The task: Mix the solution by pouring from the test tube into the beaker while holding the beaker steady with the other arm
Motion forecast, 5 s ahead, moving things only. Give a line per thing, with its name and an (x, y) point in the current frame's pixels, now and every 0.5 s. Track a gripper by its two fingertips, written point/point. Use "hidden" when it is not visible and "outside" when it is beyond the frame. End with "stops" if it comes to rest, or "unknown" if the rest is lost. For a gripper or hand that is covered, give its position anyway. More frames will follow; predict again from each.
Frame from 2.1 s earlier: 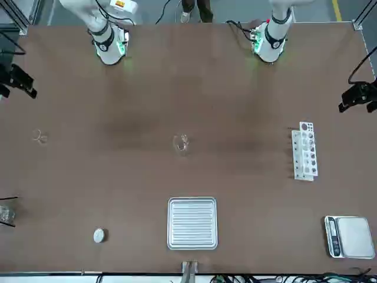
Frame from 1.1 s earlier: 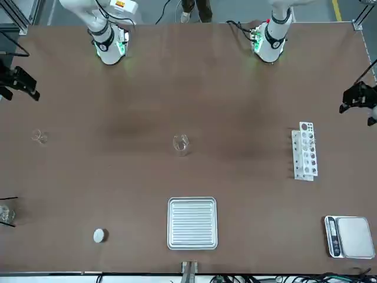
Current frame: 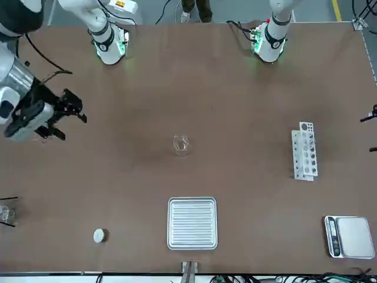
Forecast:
left gripper: (86, 121)/(64, 139) (107, 141)/(95, 169) (127, 146)/(121, 175) (145, 144)/(142, 169) (155, 135)/(152, 158) (167, 129)/(166, 152) (169, 134)/(167, 156) (172, 136)/(170, 159) (174, 139)/(172, 162) (175, 138)/(173, 162) (176, 136)/(174, 159)
right gripper: (361, 121)/(369, 150) (345, 130)/(349, 157) (326, 133)/(329, 157) (313, 137)/(315, 158) (308, 140)/(310, 157) (303, 139)/(305, 156) (304, 140)/(305, 154) (304, 141)/(305, 152) (305, 143)/(305, 150) (306, 143)/(306, 149) (306, 141)/(307, 147)

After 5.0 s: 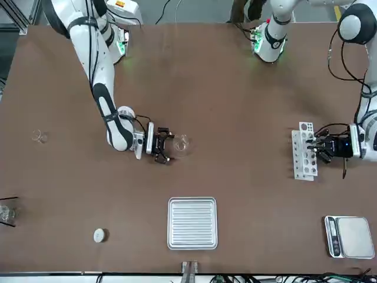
clear glass test tube: (308, 144) (311, 143) (312, 142) (313, 141) (313, 141) (314, 141) (314, 141) (317, 141) (319, 141) (314, 142) (300, 144)
left gripper: (176, 136)/(174, 159) (178, 134)/(176, 157) (179, 132)/(178, 155) (180, 131)/(179, 153) (181, 131)/(180, 154) stops
right gripper: (306, 141)/(307, 147) (310, 140)/(310, 146) (311, 139)/(312, 145) (312, 138)/(312, 144) (311, 137)/(312, 144) (312, 137)/(313, 144) (313, 137)/(314, 144) (316, 136)/(317, 142) (318, 135)/(319, 141) (311, 136)/(312, 143) (297, 139)/(296, 146)

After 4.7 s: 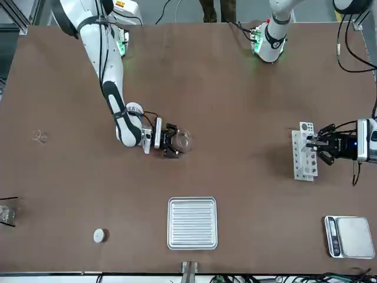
clear glass test tube: (310, 143) (294, 144) (263, 146) (239, 144) (219, 139) (208, 133) (202, 133) (199, 136) (198, 138) (199, 139) (200, 141)
right gripper: (306, 138)/(306, 145) (291, 139)/(290, 147) (258, 141)/(257, 149) (234, 140)/(233, 147) (215, 135)/(214, 142) (203, 129)/(202, 136) (196, 130)/(196, 137) (191, 133)/(191, 140) (191, 134)/(190, 141) stops

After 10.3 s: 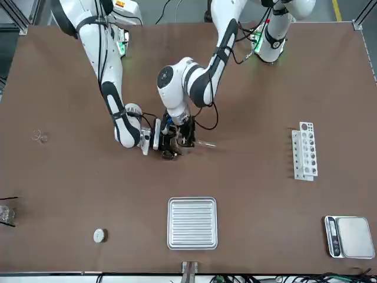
clear glass test tube: (199, 143) (208, 151) (228, 163) (258, 170) (282, 158) (300, 143) (313, 141) (318, 141) (318, 137) stops
left gripper: (183, 134)/(182, 154) (183, 134)/(182, 155) (182, 134)/(181, 155) (181, 134)/(179, 157) (180, 136)/(177, 159) (176, 141)/(173, 163) (169, 145)/(165, 168) (162, 150)/(156, 174) (153, 159)/(146, 184) (147, 168)/(137, 191) (141, 177)/(128, 198)
right gripper: (190, 139)/(189, 145) (199, 147)/(198, 154) (218, 159)/(217, 166) (247, 166)/(247, 174) (276, 154)/(276, 162) (297, 137)/(296, 145) (312, 132)/(312, 139) (318, 131)/(318, 138) stops

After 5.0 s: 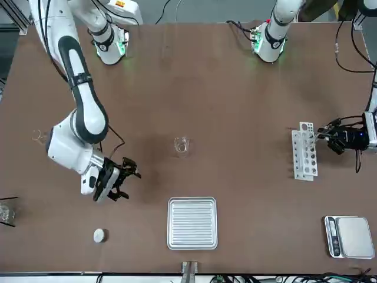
clear glass test tube: (316, 138) (316, 139) (315, 140) (312, 141) (311, 142) (310, 143) stops
left gripper: (141, 177)/(128, 198) (140, 180)/(124, 193) (138, 171)/(120, 177) (130, 156)/(110, 159) (123, 149)/(103, 151) (110, 149)/(89, 148) (78, 136)/(56, 134) (42, 119)/(18, 116) (27, 115)/(2, 111) (30, 113)/(4, 111) (31, 113)/(4, 112)
right gripper: (318, 130)/(318, 137) (318, 132)/(317, 138) (315, 133)/(315, 139) (312, 135)/(313, 142) (310, 138)/(310, 144) (308, 139)/(308, 145) (306, 140)/(306, 146) (305, 141)/(305, 147) (304, 141)/(304, 147) (303, 139)/(303, 148) (303, 137)/(303, 150)

